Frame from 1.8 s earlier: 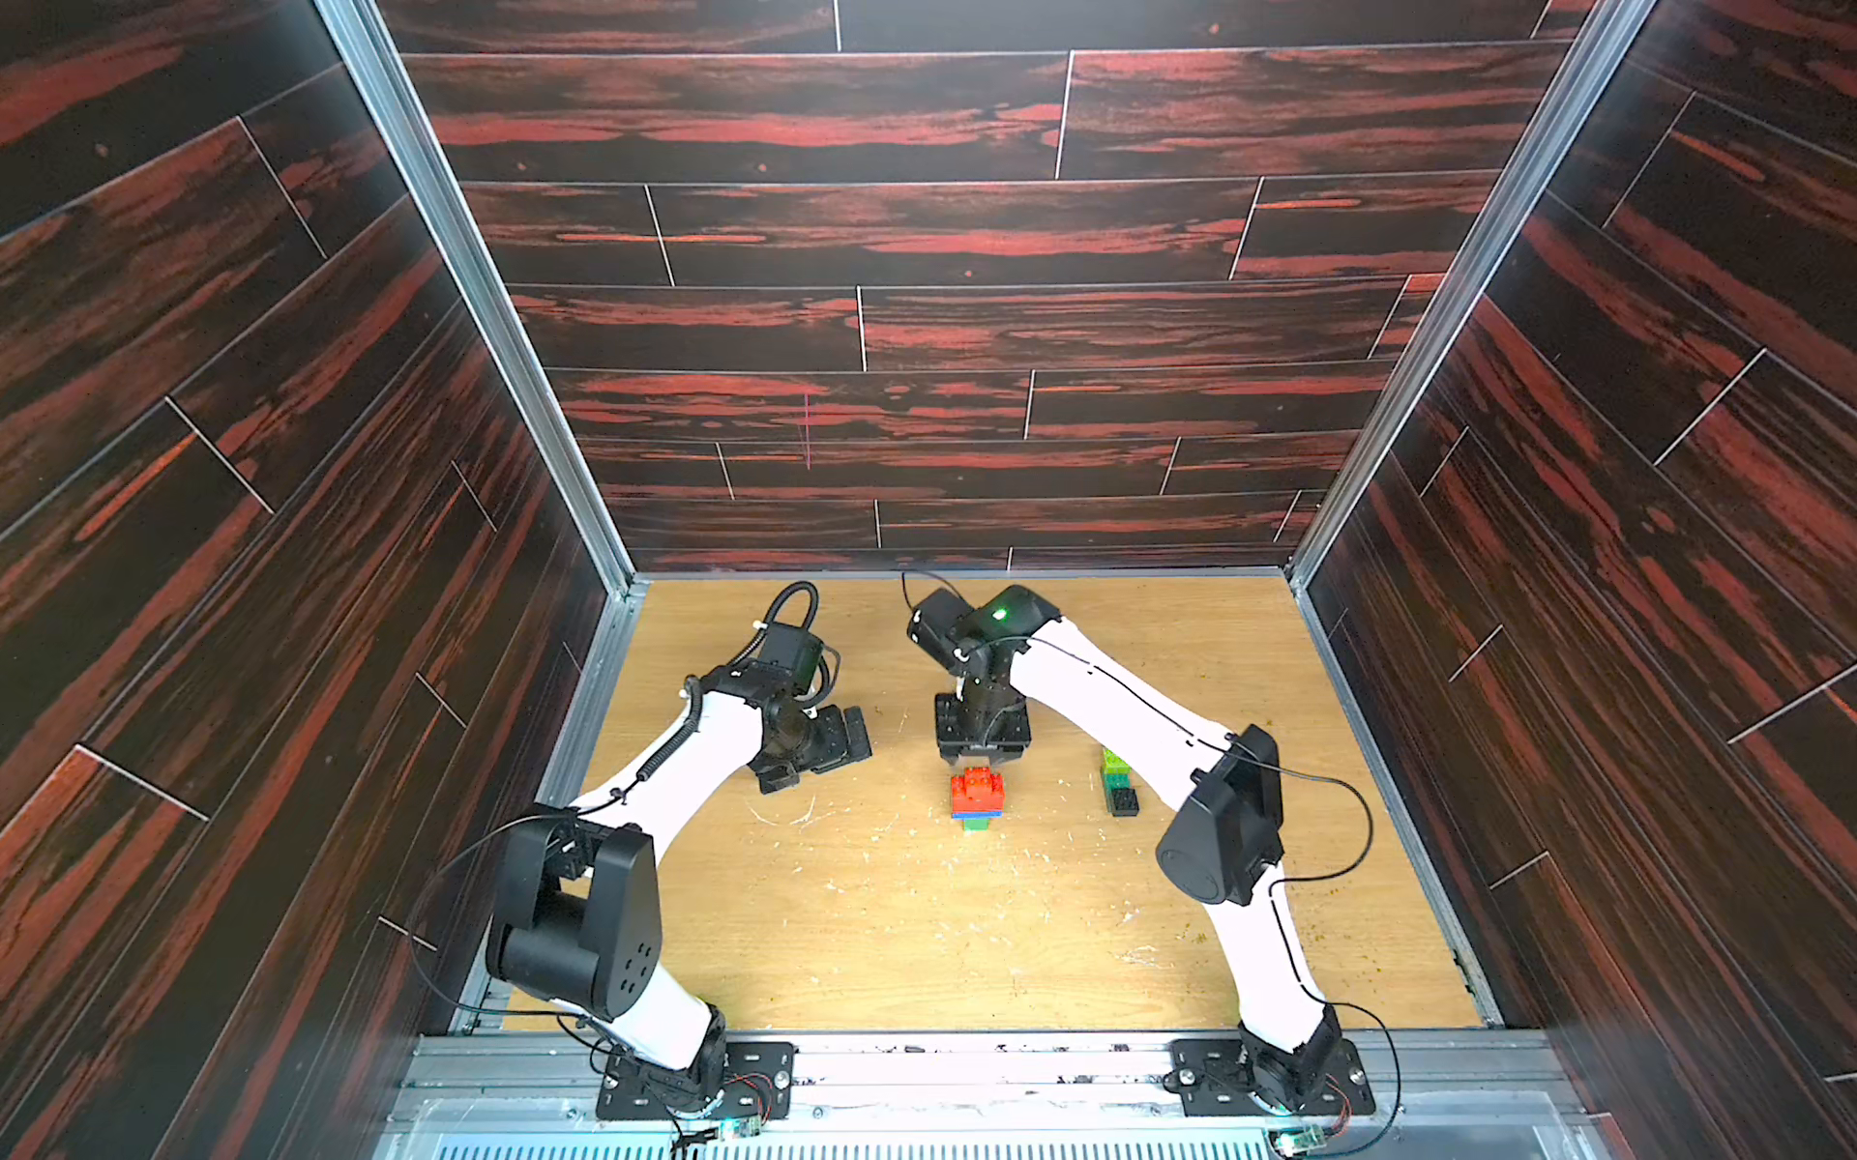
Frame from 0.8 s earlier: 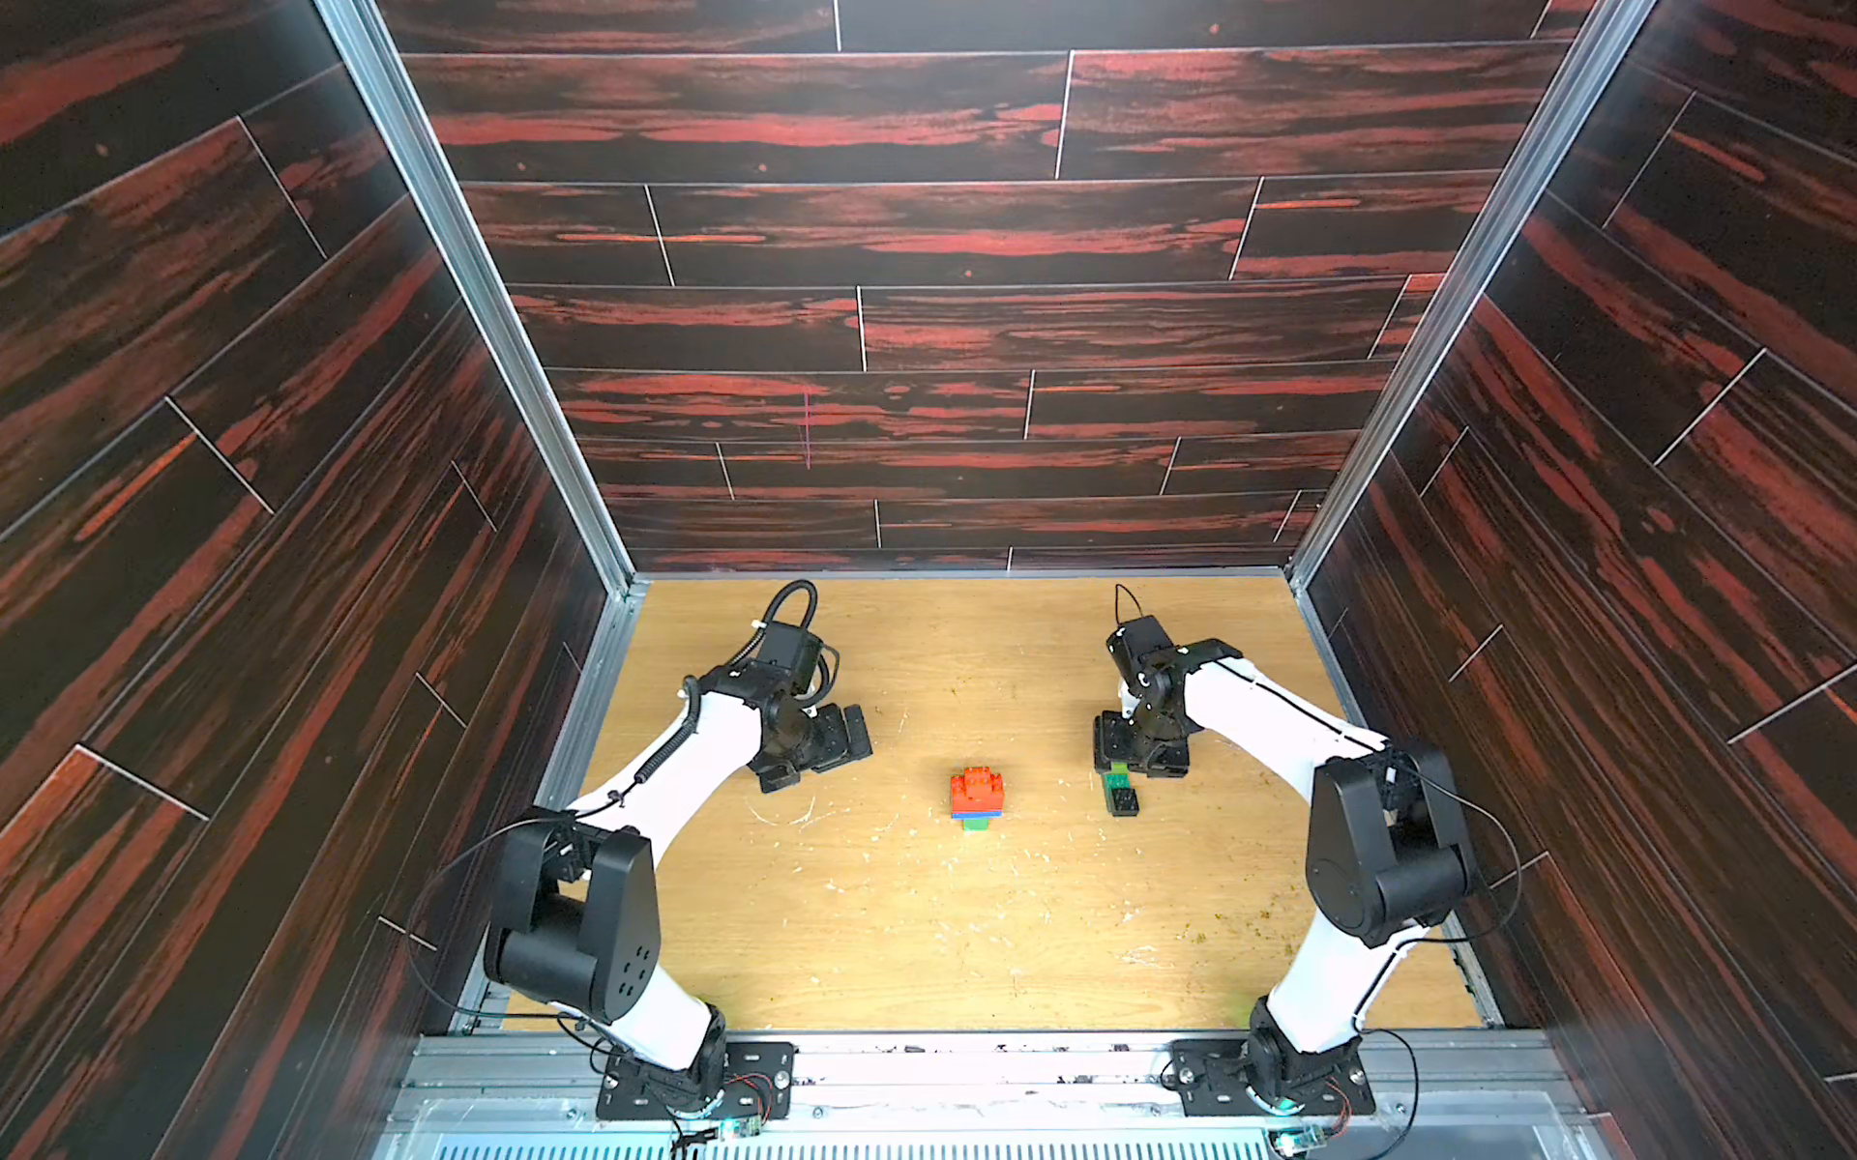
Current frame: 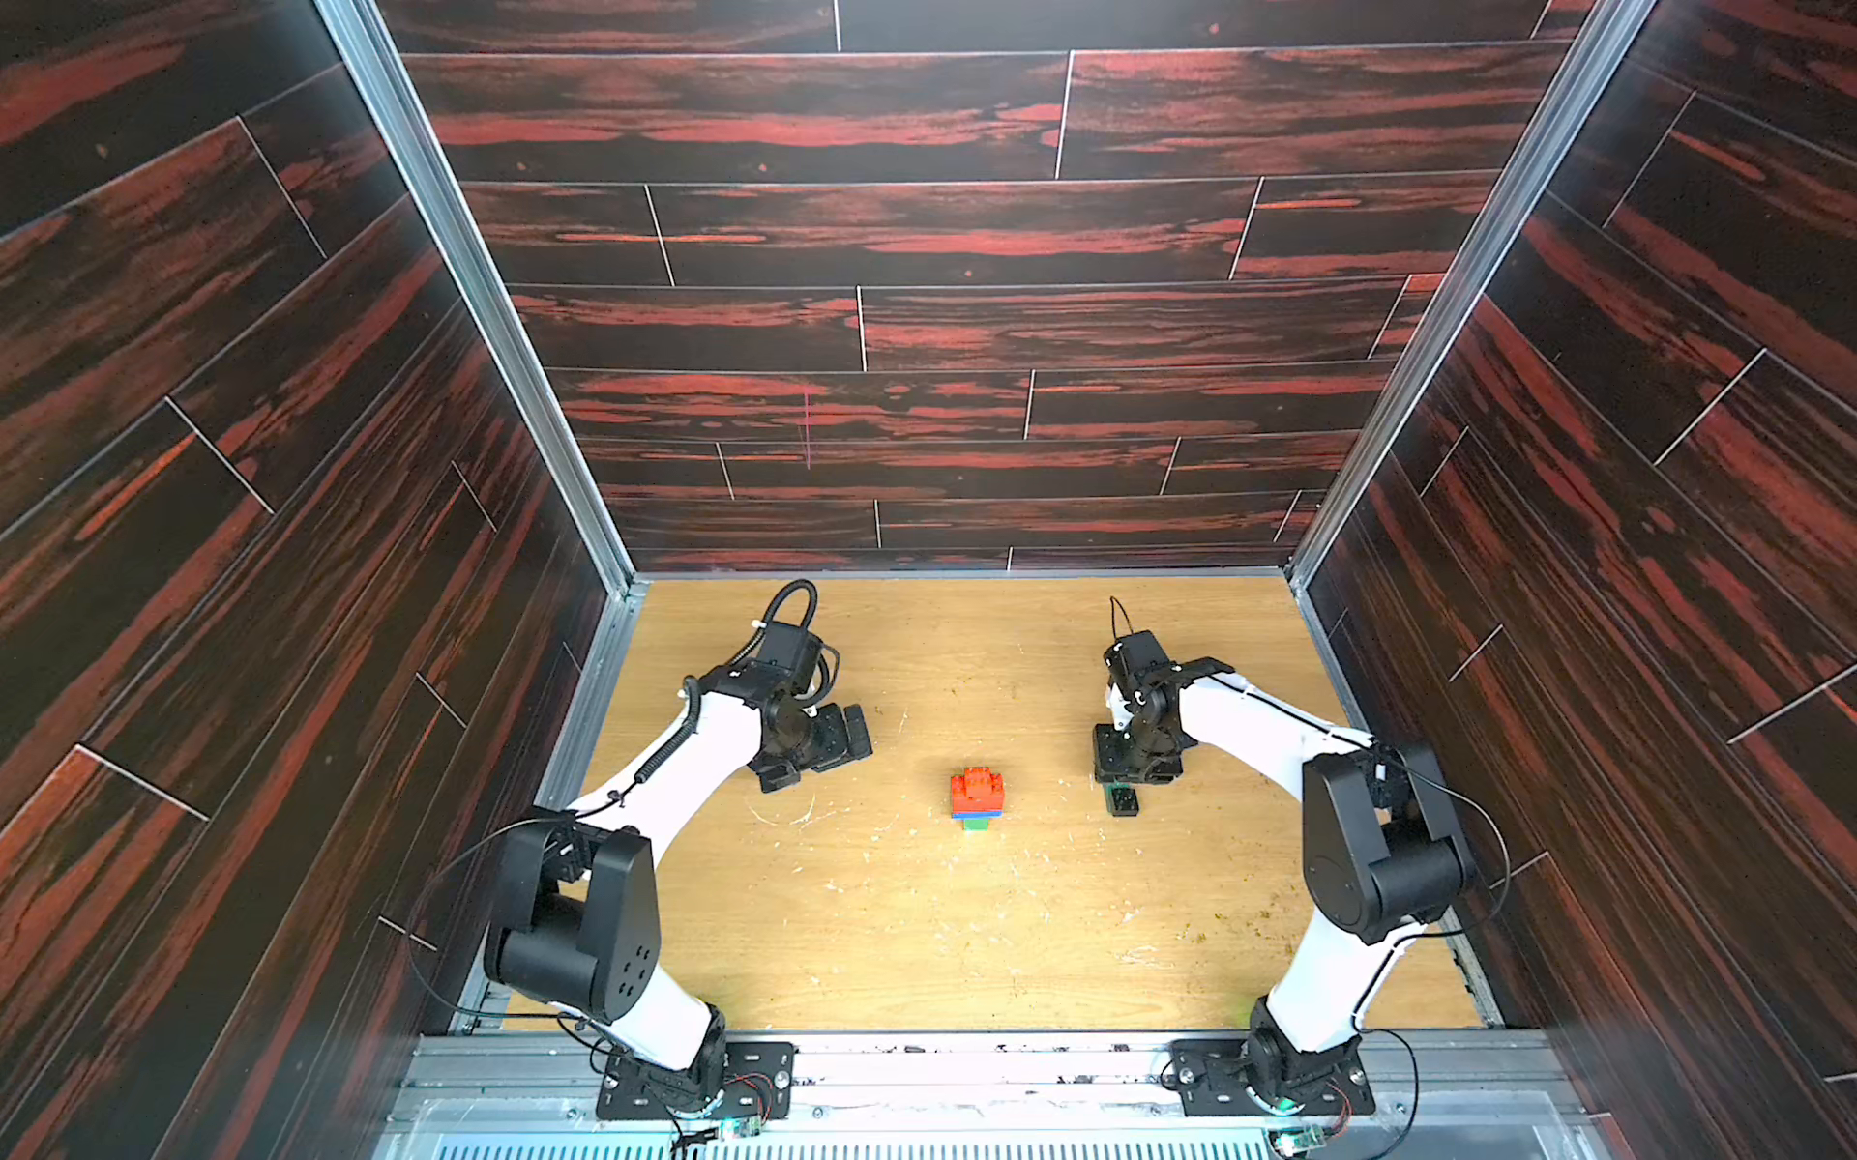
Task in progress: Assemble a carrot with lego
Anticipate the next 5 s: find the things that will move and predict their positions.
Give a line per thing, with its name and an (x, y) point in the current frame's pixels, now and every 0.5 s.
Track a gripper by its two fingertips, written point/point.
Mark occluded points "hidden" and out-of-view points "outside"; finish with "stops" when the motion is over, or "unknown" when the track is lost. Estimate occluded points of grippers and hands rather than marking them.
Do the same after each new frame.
lime, green and black lego piece: (1117, 780) (1117, 780) (1117, 780) (1111, 775) (1087, 754) (1063, 733) (1031, 725) (1003, 726) (986, 743) (981, 748) (975, 754)
robot's right gripper: (1098, 777)/(1131, 778) (1101, 785)/(1130, 785) (1102, 783)/(1129, 783) (1102, 782)/(1127, 782) (1103, 776)/(1123, 776) (1080, 740)/(1099, 735) (1022, 739)/(1031, 720) (991, 742)/(989, 719) (979, 762)/(975, 740) stops

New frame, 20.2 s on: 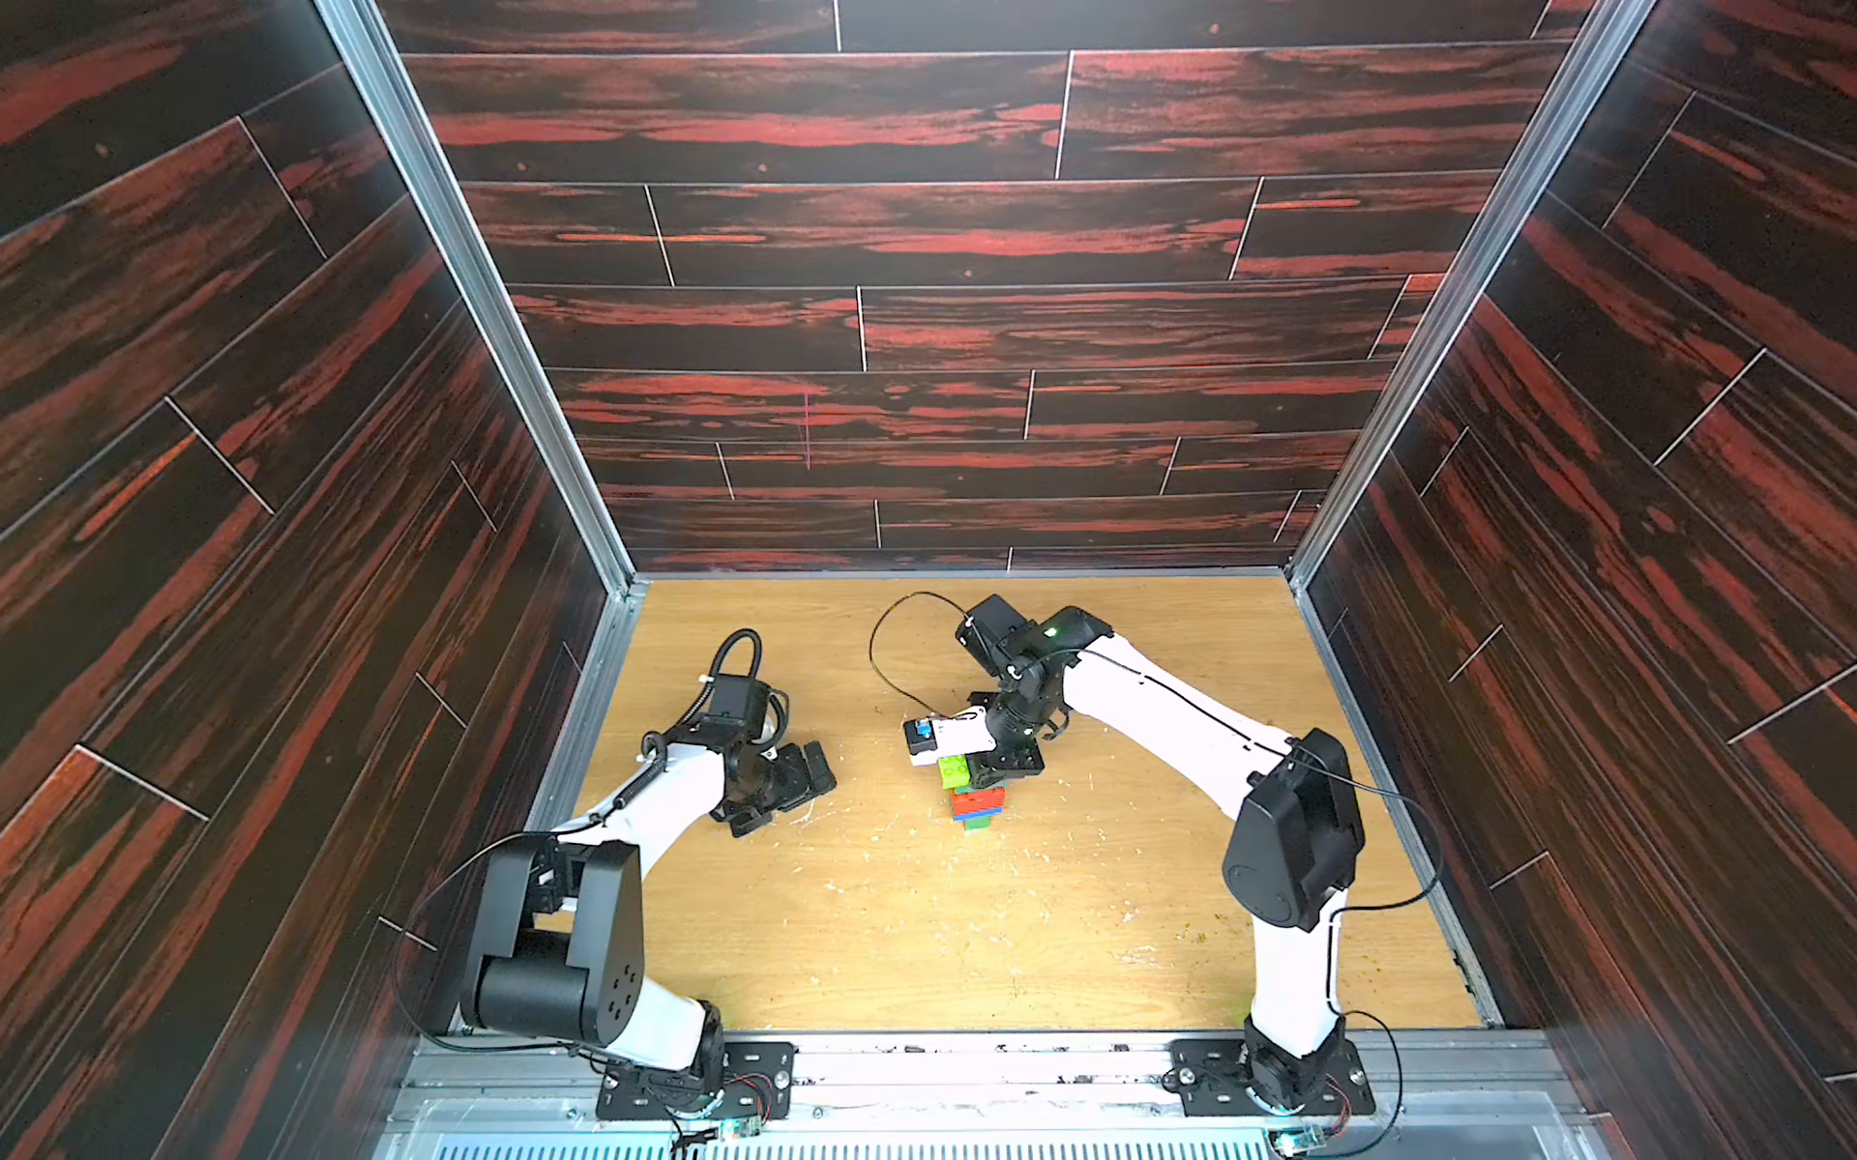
robot's right gripper: (977, 786)/(971, 765) (977, 784)/(972, 764) (975, 784)/(971, 763) (977, 787)/(971, 757) (979, 765)/(975, 722) (1030, 786)/(1037, 739) (1017, 806)/(1023, 759) (995, 803)/(999, 756) (974, 805)/(975, 761) stops

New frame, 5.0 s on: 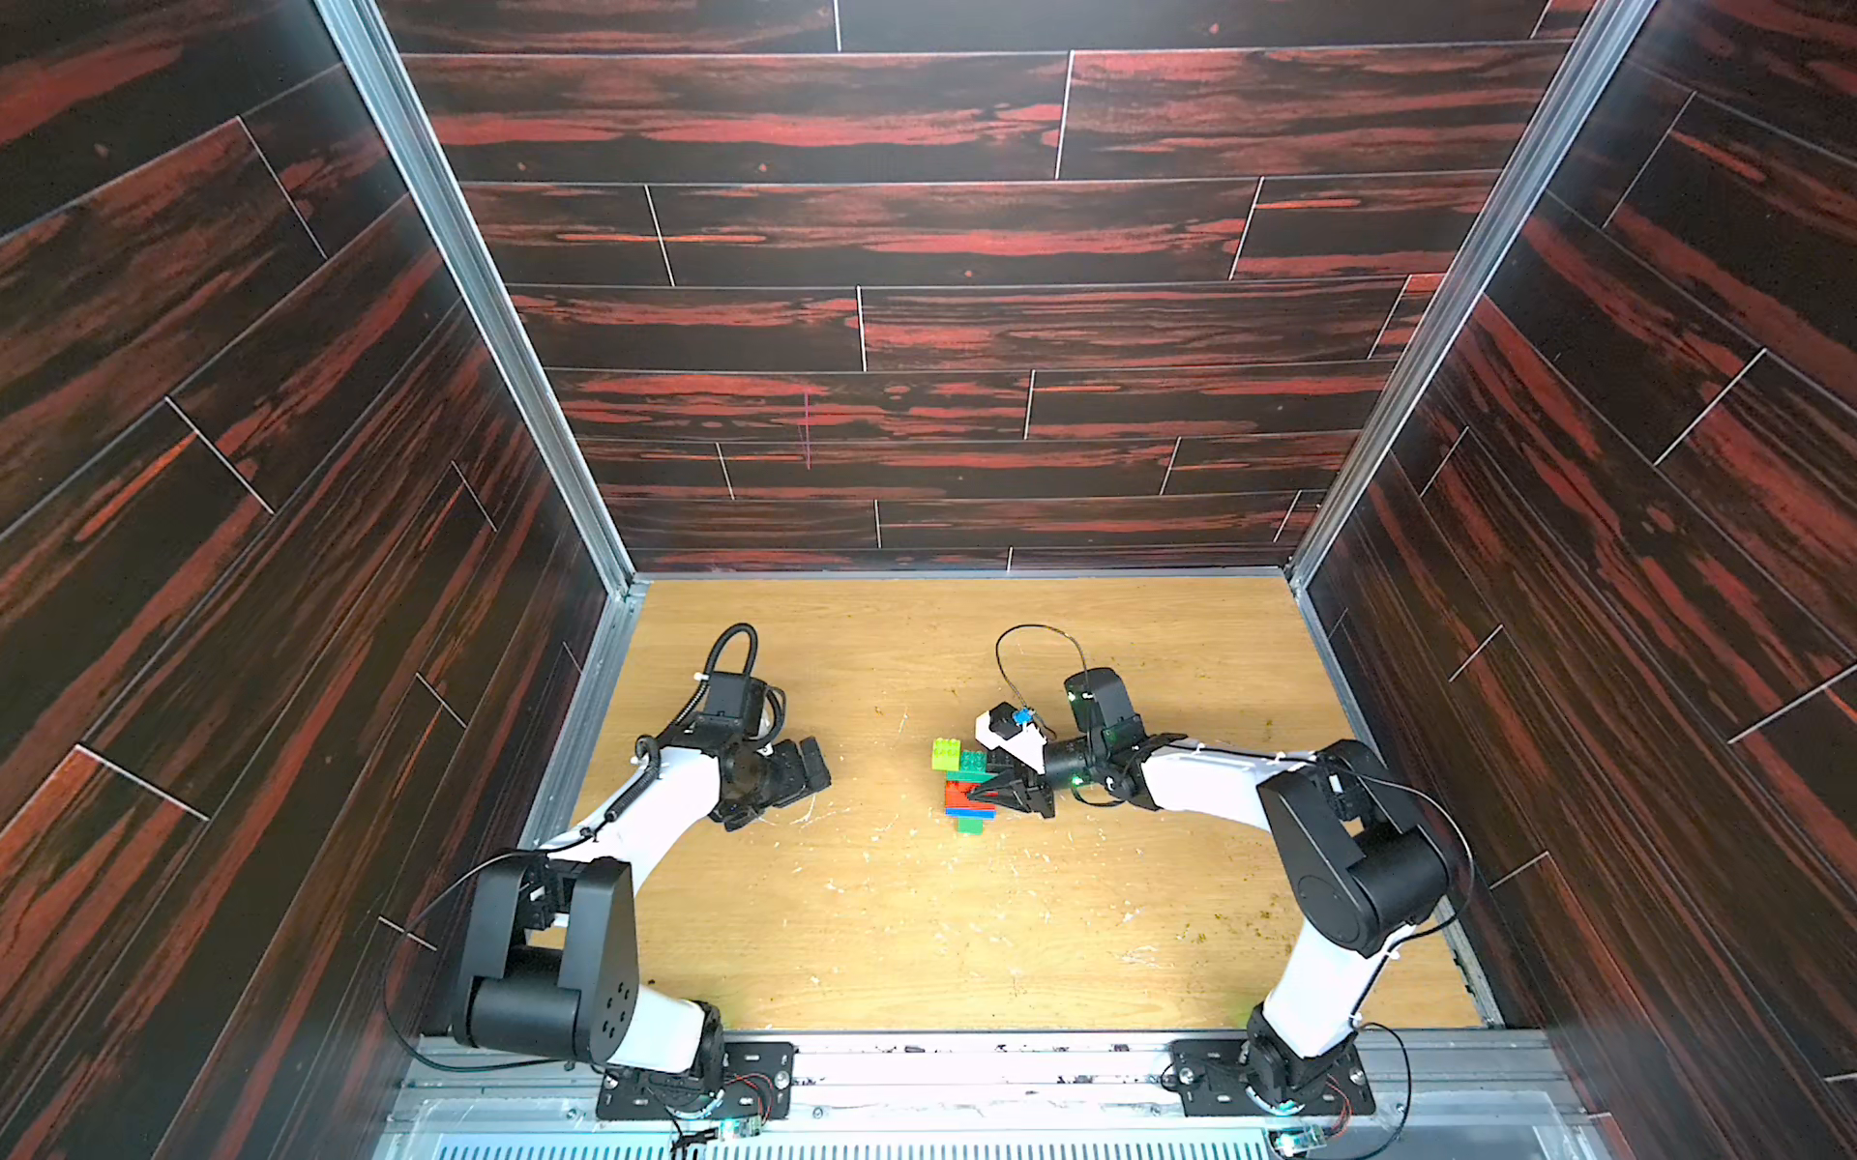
lime, green and black lego piece: (972, 760) (975, 754) (982, 772) (986, 789) (986, 803) stops
orange, blue and green lego stack: (972, 800) (978, 806) (987, 833) (993, 855) (994, 868) stops
robot's left gripper: (765, 805)/(827, 777) (764, 804)/(826, 776) (766, 803)/(827, 774) (766, 802)/(828, 774) (767, 802)/(829, 773) (767, 805)/(829, 776) (767, 805)/(829, 776) (766, 802)/(828, 773) (762, 800)/(825, 772) (698, 768)/(769, 747) (664, 759)/(736, 742)
robot's right gripper: (967, 794)/(967, 774) (973, 793)/(975, 777) (985, 816)/(987, 808) (986, 833)/(989, 832) (987, 844)/(991, 845) (987, 849)/(994, 851) (987, 849)/(993, 853) (988, 851)/(1000, 856) (1004, 836)/(1024, 840) (1077, 755)/(1114, 753) (1143, 739)/(1194, 731)

